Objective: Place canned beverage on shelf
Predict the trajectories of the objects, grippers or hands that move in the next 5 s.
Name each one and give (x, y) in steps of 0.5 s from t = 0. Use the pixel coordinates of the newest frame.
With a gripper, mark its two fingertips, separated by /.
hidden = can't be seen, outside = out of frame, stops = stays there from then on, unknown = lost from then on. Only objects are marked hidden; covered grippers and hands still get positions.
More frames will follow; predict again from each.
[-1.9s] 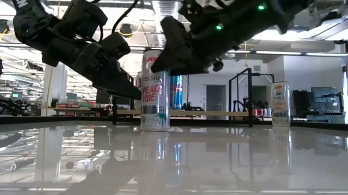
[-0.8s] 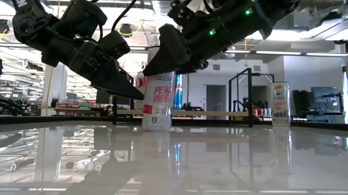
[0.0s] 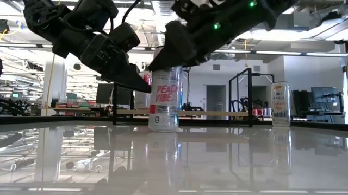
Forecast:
white Celsius Peach Vibe can: (166, 89) (171, 90) (176, 92) (178, 91) (178, 90) (178, 91) (177, 91) (178, 91) (181, 88) (196, 76) (201, 77)
robot's left gripper: (151, 90)/(148, 87) (149, 84)/(146, 81) (147, 71)/(143, 67) (152, 74)/(149, 71) (151, 75)/(148, 71) (151, 76)/(147, 73) (151, 76)/(147, 73) (151, 76)/(147, 73) (150, 78)/(146, 75) (148, 64)/(143, 61) (152, 57)/(148, 55)
robot's right gripper: (150, 69)/(164, 69) (165, 52)/(176, 57) (164, 54)/(177, 59) (163, 44)/(176, 50) (171, 39)/(183, 46) (173, 54)/(186, 60) (172, 54)/(184, 63) (167, 64)/(180, 72) (169, 61)/(179, 67) (193, 34)/(199, 40) (197, 59)/(200, 64)

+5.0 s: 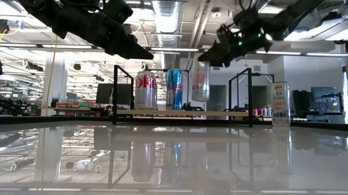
white Celsius Peach Vibe can: (201, 77) (197, 90) stops
robot's left gripper: (152, 57)/(148, 55) (139, 38)/(133, 32) (125, 24)/(117, 16) (123, 30)/(116, 24) (123, 30)/(116, 24) (123, 29)/(115, 25) (125, 26)/(116, 23) (125, 24)/(117, 21) (125, 24)/(117, 20) (127, 27)/(120, 23) (128, 27)/(121, 23)
robot's right gripper: (197, 59)/(200, 64) (193, 73)/(195, 77) (190, 76)/(193, 79) (192, 78)/(195, 81) (199, 57)/(202, 62) (227, 20)/(227, 39) (315, 37)/(328, 50) (347, 40)/outside outside outside outside

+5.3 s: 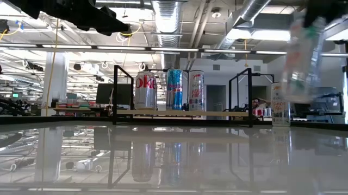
white Celsius Peach Vibe can: (303, 58) (249, 65) (202, 70) (199, 82) (199, 84) stops
robot's right gripper: (307, 29)/(312, 39) (227, 28)/(223, 36) (210, 51)/(205, 53) (205, 65)/(198, 66) (206, 67)/(199, 69) (205, 68)/(199, 70) (205, 69)/(198, 72) (209, 74)/(203, 73) (219, 57)/(216, 59) (252, 62)/(264, 61) (260, 69)/(276, 68)

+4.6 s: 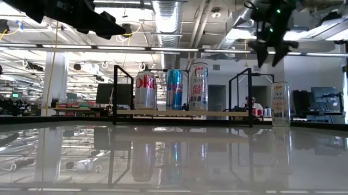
white Celsius Tropical Vibe can: (281, 104) (281, 104) (281, 104) (281, 104) (278, 104) (277, 104) (277, 104) (277, 104) (277, 104) (277, 104) (275, 89)
robot's right gripper: (258, 67)/(271, 67) (261, 69)/(277, 68) (274, 66)/(293, 63) (271, 76)/(290, 73) (270, 86)/(289, 84) (265, 85)/(283, 84) (265, 81)/(282, 80) (269, 82)/(287, 80) (264, 85)/(286, 83) (264, 94)/(286, 91) (269, 87)/(284, 84)

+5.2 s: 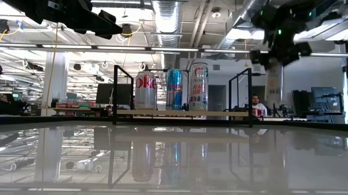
white Celsius Tropical Vibe can: (275, 83) (238, 43) (219, 68) (219, 82) (220, 91) stops
robot's left gripper: (121, 30)/(112, 26) (122, 30)/(112, 26) (121, 32)/(111, 29) (121, 32)/(112, 29) (121, 32)/(111, 29) (122, 32)/(113, 28) (122, 32)/(112, 29) (122, 30)/(114, 26) outside outside outside
robot's right gripper: (266, 70)/(281, 67) (233, 30)/(246, 29) (212, 55)/(222, 55) (208, 72)/(218, 72) (215, 80)/(225, 80) (213, 80)/(224, 80) (212, 80)/(226, 80) (214, 51)/(227, 55) (203, 6)/(210, 20) outside outside/(211, 3)

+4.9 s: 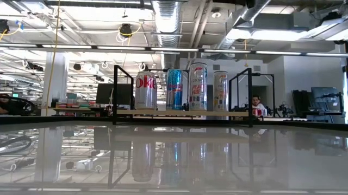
white Celsius Tropical Vibe can: hidden hidden hidden hidden hidden hidden hidden (112, 60) (154, 77) (159, 83) (164, 89)
robot's left gripper: outside outside outside outside outside outside outside (118, 49)/(107, 35) (160, 66)/(152, 58) (171, 77)/(159, 67) (152, 62)/(141, 48)
robot's right gripper: outside outside/(207, 13) outside/(208, 16) outside/(208, 16) outside/(208, 17) outside/(208, 17) outside/(214, 15) (215, 19)/(215, 29) (229, 29)/(229, 45) (228, 28)/(227, 41) (211, 27)/(212, 39)

